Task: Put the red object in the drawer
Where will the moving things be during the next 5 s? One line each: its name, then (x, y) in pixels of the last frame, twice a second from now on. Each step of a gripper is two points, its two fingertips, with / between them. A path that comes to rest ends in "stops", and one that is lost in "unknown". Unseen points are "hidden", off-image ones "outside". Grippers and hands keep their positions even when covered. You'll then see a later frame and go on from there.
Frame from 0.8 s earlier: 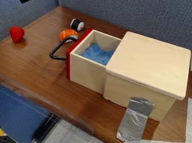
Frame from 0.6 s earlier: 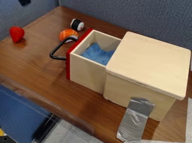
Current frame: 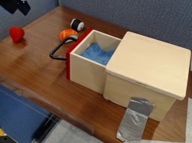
red toy strawberry: (17, 34) (17, 34) (18, 34) (17, 33) (13, 22) (10, 8) (14, 1) (31, 6) (55, 15) (79, 25) (103, 35)
black robot gripper: (12, 13)/(26, 14) (8, 26)/(24, 27) (8, 33)/(25, 35) (10, 37)/(24, 38) outside outside outside (27, 9)/(41, 11) (50, 19)/(64, 21) (73, 29)/(88, 32) (95, 39)/(111, 43)

